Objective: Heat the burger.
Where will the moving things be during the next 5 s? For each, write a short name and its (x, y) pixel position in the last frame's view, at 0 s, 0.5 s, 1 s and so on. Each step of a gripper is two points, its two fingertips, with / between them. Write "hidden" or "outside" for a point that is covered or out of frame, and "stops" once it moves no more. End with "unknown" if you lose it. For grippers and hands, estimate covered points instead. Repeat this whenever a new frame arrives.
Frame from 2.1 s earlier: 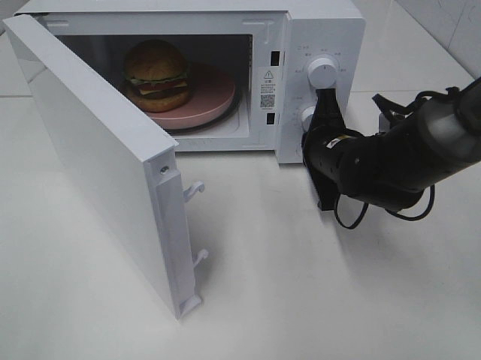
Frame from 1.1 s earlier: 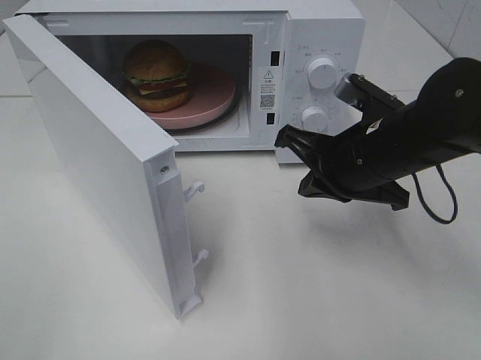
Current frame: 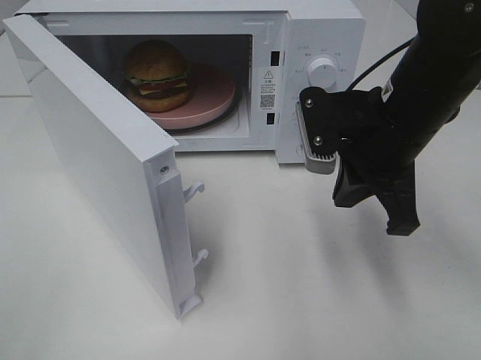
right gripper: (337, 202)/(334, 159) (319, 192)/(313, 133) (300, 182)/(291, 108) (269, 165)/(256, 87) (238, 152)/(224, 77) (219, 146)/(209, 76) (204, 142)/(198, 75) (192, 136)/(190, 77) (192, 124)/(190, 93) (192, 117)/(190, 107) (193, 118)/(192, 110)

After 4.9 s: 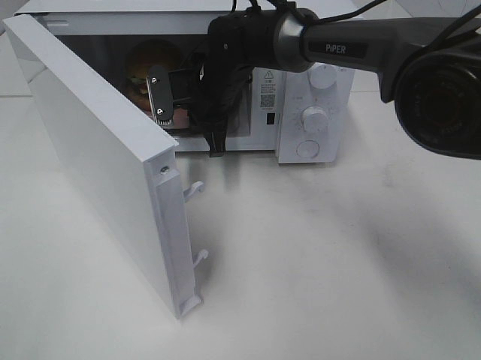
burger: (159, 76) (165, 80) (167, 81) (165, 81) (172, 90) (185, 107) (217, 103) (258, 101) (317, 101) (393, 103) (464, 103)
pink plate: (178, 96) (181, 101) (181, 105) (179, 108) (187, 119) (201, 135) (231, 139) (273, 143) (335, 149) (410, 152) (477, 145)
right gripper: (192, 117)/(190, 109) (199, 123)/(197, 115) (205, 128)/(203, 120) (210, 132)/(209, 124) (225, 143)/(224, 135) (247, 159)/(246, 150) (279, 182)/(276, 169) (322, 201)/(316, 185) (379, 215)/(372, 197) (436, 220)/(432, 202) (479, 214)/(479, 196)

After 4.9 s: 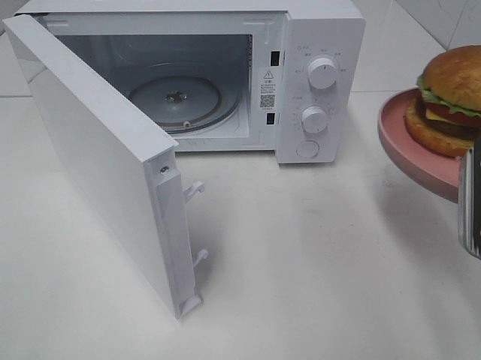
pink plate: (476, 146) (479, 142) hidden hidden hidden hidden (479, 250) stops
right gripper: (479, 214)/(479, 196) outside outside (479, 272)/(479, 257) (479, 274)/(479, 259) (477, 275)/(477, 260) (458, 276)/(462, 261) (450, 275)/(459, 259) (442, 274)/(460, 254) (442, 267)/(467, 234) (449, 261)/(479, 223)

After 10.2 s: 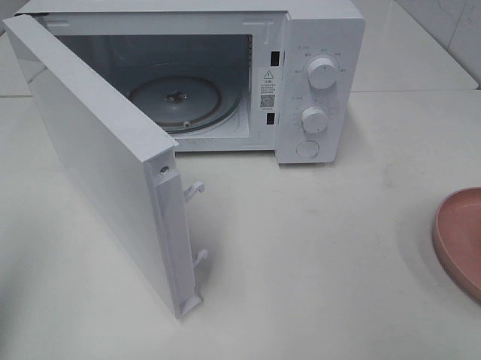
white microwave door: (105, 156) (105, 156) (105, 156) (105, 156) (114, 148) (135, 129) (156, 110) (157, 100) (158, 92) stops
left gripper: outside outside outside outside (52, 125)/(56, 131) (95, 112)/(100, 116) (138, 98)/(143, 101) (165, 87)/(171, 90) (192, 78)/(198, 81) (206, 72)/(212, 75) (228, 89)/(234, 92)

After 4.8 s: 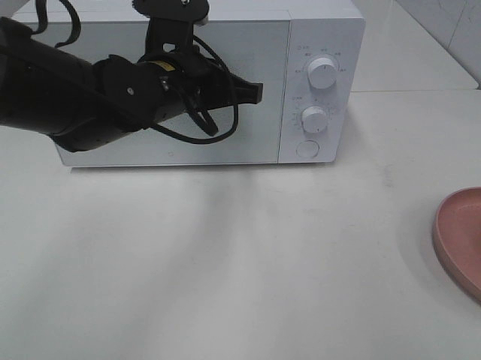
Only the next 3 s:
left gripper: (210, 65)/(216, 68) (253, 124)/(261, 128) (191, 167)/(199, 172) (129, 210)/(138, 216) (74, 217)/(83, 223) outside outside

